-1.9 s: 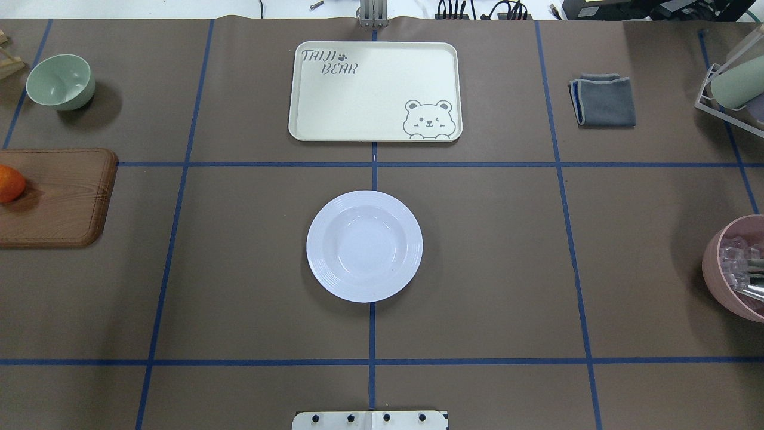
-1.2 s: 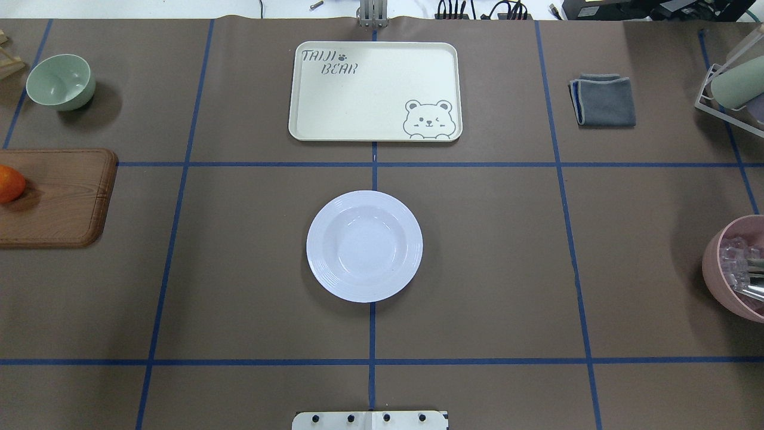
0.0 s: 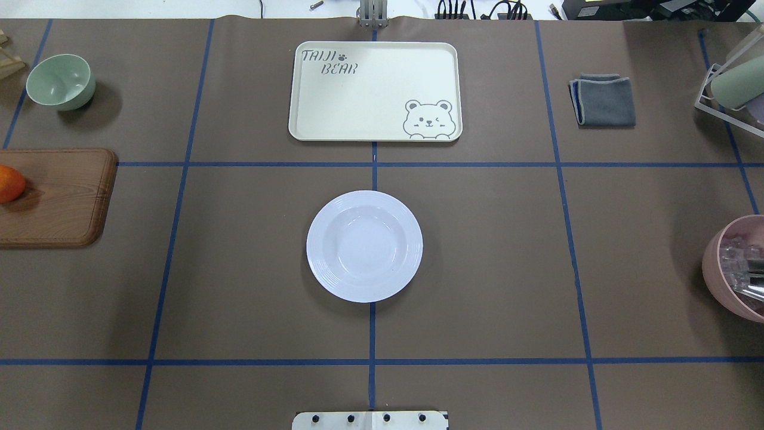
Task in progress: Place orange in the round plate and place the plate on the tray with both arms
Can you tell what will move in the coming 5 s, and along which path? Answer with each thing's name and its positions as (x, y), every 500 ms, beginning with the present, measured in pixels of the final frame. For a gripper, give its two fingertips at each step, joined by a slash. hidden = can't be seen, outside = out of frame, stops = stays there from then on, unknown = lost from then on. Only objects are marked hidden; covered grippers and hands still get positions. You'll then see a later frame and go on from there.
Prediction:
orange: (6, 184) (6, 184) (6, 184) (6, 184) (7, 184) (12, 183) (41, 152) (149, 135) (313, 193) (367, 241) (368, 247)
robot's left gripper: outside outside outside outside/(13, 177) outside/(28, 189) (2, 183)/(35, 188) (36, 154)/(67, 158) (149, 137)/(184, 135) (295, 194)/(331, 189) (349, 244)/(383, 240) (351, 251)/(389, 247)
robot's right gripper: outside outside (763, 143)/outside (761, 145)/outside (759, 146)/outside (758, 147)/outside (754, 146)/outside (730, 145)/outside (705, 155)/(745, 142) (699, 157)/(738, 144) (696, 158)/(735, 144)

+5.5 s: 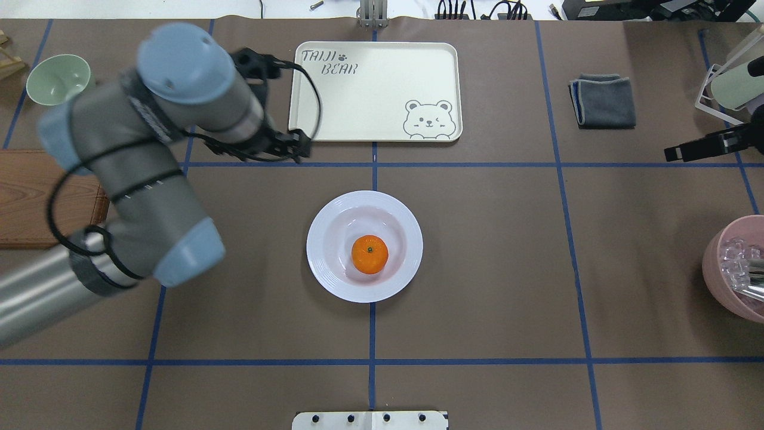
orange: (369, 253) (369, 253) (369, 253) (369, 253) (367, 251) (362, 245) (355, 238) (336, 234) (332, 233) stops
white round plate: (364, 246) (364, 246) (364, 246) (364, 246) (361, 244) (354, 237) (342, 230) (338, 228) stops
robot's left gripper: (254, 165)/(303, 167) (26, 89)/(77, 100) outside outside outside stops
robot's right gripper: (668, 154)/(706, 142) (577, 157)/(618, 166) (459, 201)/(495, 223) (391, 255)/(424, 278) (379, 256)/(411, 277) (375, 243)/(400, 262) (380, 241)/(395, 252) (387, 240)/(399, 249) (379, 238)/(400, 253) (369, 238)/(387, 250) (369, 240)/(381, 248)

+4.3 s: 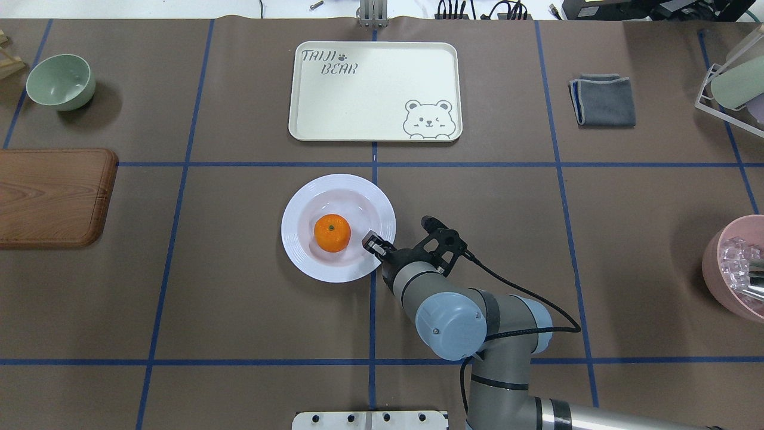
orange: (332, 233) (330, 231) (329, 229) (328, 214) (332, 187) (343, 149) (347, 112) (350, 80) (359, 73) (376, 78) (382, 79)
white round plate: (338, 228) (336, 227) (335, 224) (339, 215) (348, 196) (362, 159) (363, 119) (365, 86) (369, 81) (374, 86) (375, 86)
robot's right gripper: (373, 237)/(392, 252) (368, 239)/(382, 249) (369, 238)/(378, 245) (368, 227)/(372, 231) (377, 202)/(380, 205) (392, 168)/(395, 171) (396, 119)/(398, 122) (384, 90)/(386, 93) (396, 87)/(401, 92) (411, 83)/(447, 102) (512, 75)/(557, 77)

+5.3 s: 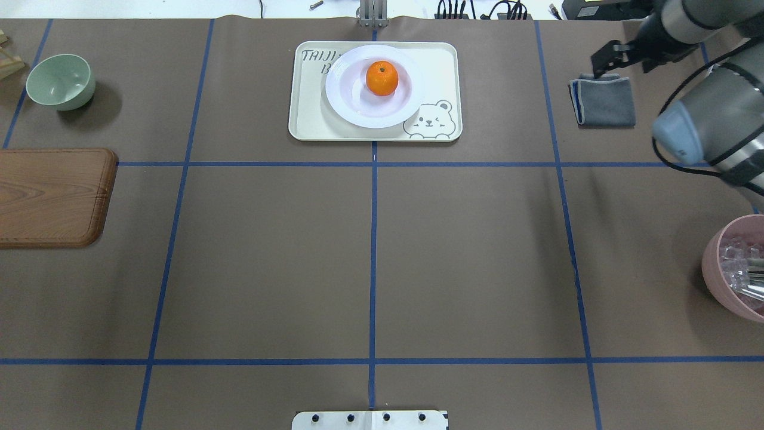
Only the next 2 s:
robot's right gripper: (600, 75)/(646, 68) (762, 96)/outside outside outside outside

